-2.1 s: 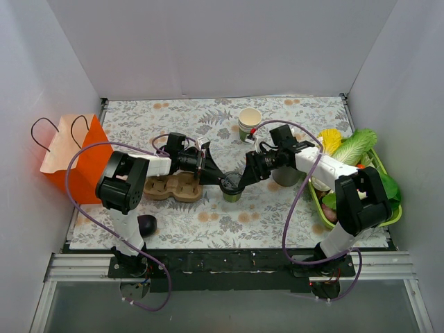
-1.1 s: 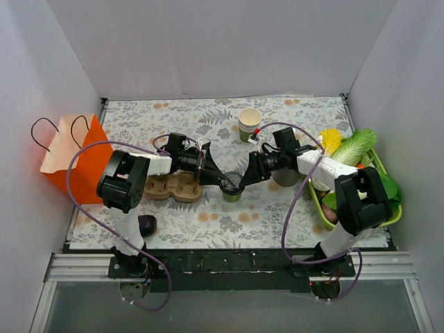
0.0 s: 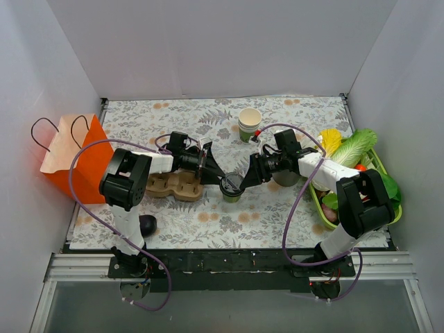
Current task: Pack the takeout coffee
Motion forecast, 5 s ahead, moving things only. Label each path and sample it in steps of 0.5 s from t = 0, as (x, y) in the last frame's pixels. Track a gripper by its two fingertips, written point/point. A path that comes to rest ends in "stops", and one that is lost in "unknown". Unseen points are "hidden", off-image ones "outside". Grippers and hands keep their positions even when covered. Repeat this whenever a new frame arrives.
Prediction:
brown cardboard cup carrier: (173, 185) (176, 191) (180, 199) (181, 201) (181, 201) (181, 201) (182, 201) (182, 200) (184, 196) (182, 200) (181, 201)
brown cardboard cup carrier: (173, 187) (176, 193) (180, 200) (181, 203) (181, 203) (181, 202) (182, 202) (182, 201) (184, 198) (182, 201) (181, 203)
robot's left gripper: (222, 183)/(225, 176) (224, 180)/(227, 173) (224, 171)/(228, 165) (220, 181)/(224, 175) (219, 188)/(222, 183) (219, 189)/(221, 186) (218, 191)/(220, 188) (219, 190)/(222, 187) (223, 185)/(226, 178) (218, 185)/(223, 181) (222, 167)/(227, 164)

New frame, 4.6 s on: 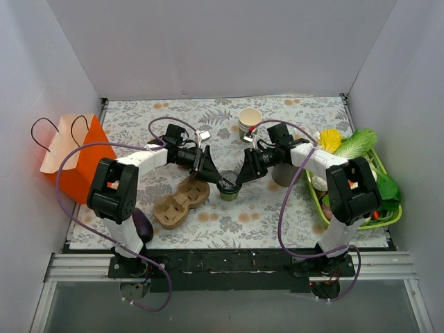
green coffee cup with black lid: (229, 186) (228, 186) (228, 189) (228, 190) (229, 192) (228, 197) stops
brown cardboard cup carrier: (181, 201) (181, 201) (181, 201) (181, 202) (177, 206) (174, 209) stops
brown cardboard cup carrier: (181, 203) (181, 203) (181, 203) (181, 204) (177, 207) (174, 210) stops
robot's left gripper: (217, 181)/(222, 178) (223, 171)/(228, 168) (224, 176)/(228, 171) (226, 180)/(229, 172) (221, 185)/(225, 179) (220, 192)/(222, 187) (219, 195)/(221, 192) (221, 189)/(224, 187) (212, 188)/(217, 186) (210, 197)/(215, 195) (213, 200)/(218, 198)

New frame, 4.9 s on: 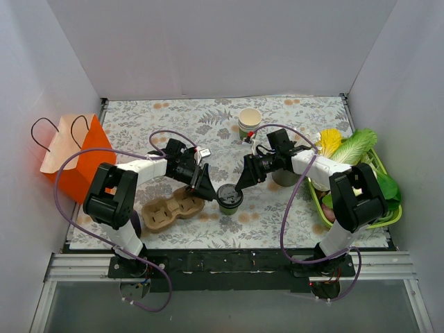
green coffee cup with black lid: (230, 199) (230, 199) (231, 199) (231, 199) (231, 199) (231, 198) (231, 198) (231, 198) (230, 197) (228, 193) (220, 168)
brown cardboard cup carrier: (173, 208) (172, 205) (172, 201) (171, 199) (170, 199) (170, 203) stops
brown cardboard cup carrier: (173, 210) (172, 206) (172, 203) (171, 200) (170, 200) (170, 205) stops
robot's left gripper: (213, 200)/(218, 198) (214, 201)/(219, 198) (212, 203)/(218, 200) (210, 205)/(218, 200) (209, 205)/(218, 200) (211, 193)/(220, 193) (200, 172)/(212, 175) (193, 172)/(207, 174) (192, 176)/(205, 178) stops
robot's right gripper: (236, 188)/(239, 186) (236, 188)/(240, 186) (235, 188)/(239, 186) (235, 188)/(239, 186) (235, 188)/(239, 186) (233, 175)/(239, 168) (240, 187)/(236, 171) (238, 199)/(234, 192) (237, 206)/(232, 197) (233, 197)/(231, 194) (225, 177)/(224, 174)

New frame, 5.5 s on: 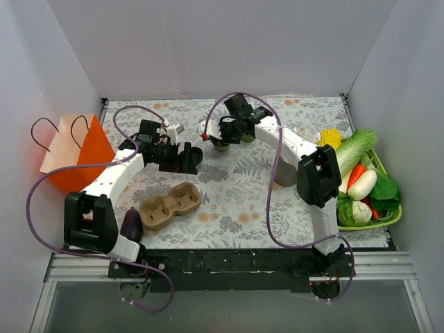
robot's left gripper: (180, 171)/(197, 172) (179, 170)/(196, 171) (172, 172)/(186, 182) (161, 177)/(167, 188) (164, 191)/(170, 199) (168, 196)/(173, 204) (167, 201)/(172, 208) stops
robot's right gripper: (222, 143)/(221, 140) (221, 141)/(221, 128) (222, 135)/(225, 120) (233, 148)/(238, 134) (235, 152)/(240, 138) stops

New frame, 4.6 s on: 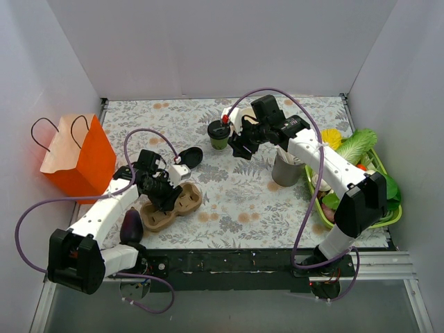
brown cardboard cup carrier: (171, 206) (171, 205) (178, 189) (215, 223) (221, 230) (222, 234) stops
brown cardboard cup carrier: (171, 207) (171, 207) (171, 207) (171, 207) (171, 207) (170, 207) (168, 200) (163, 180) (160, 176) (155, 171) (149, 167)
robot's left gripper: (168, 202)/(173, 209) (167, 203)/(172, 208) (173, 184)/(177, 190) (213, 220)/(214, 227) (217, 220)/(222, 233) (197, 217)/(198, 218) (169, 219)/(170, 221) (154, 192)/(155, 194) (190, 198)/(191, 199) (179, 186)/(181, 187) (167, 130)/(187, 144)
robot's right gripper: (234, 154)/(238, 141) (233, 155)/(238, 142) (234, 152)/(239, 139) (261, 97)/(273, 89) (262, 102)/(274, 94) (259, 103)/(270, 95) (254, 99)/(265, 92) (254, 101)/(264, 94) (255, 106)/(265, 99) (255, 109)/(265, 102) (254, 110)/(264, 103)

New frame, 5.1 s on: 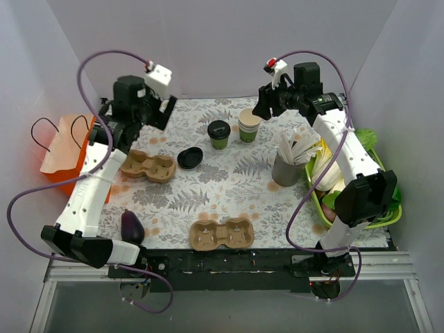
orange paper bag: (79, 158) (79, 158) (79, 158) (79, 158) (81, 157) (81, 151) (89, 157) (99, 174) (93, 180) stops
robot's left gripper: (138, 101)/(164, 113) (29, 59)/(67, 65) (7, 110)/(39, 114) (27, 161)/(52, 160) (48, 161)/(55, 160) (50, 135)/(52, 135) (56, 80)/(58, 80) (63, 102)/(88, 98) (72, 147)/(96, 142) (24, 117)/(61, 109) (47, 167)/(75, 161)
robot's right gripper: (253, 111)/(263, 104) (243, 118)/(252, 111) (239, 124)/(248, 118) (240, 132)/(248, 126) (240, 132)/(248, 126) (240, 132)/(248, 126) (241, 129)/(249, 123) (243, 126)/(251, 119) (241, 128)/(249, 121) stops

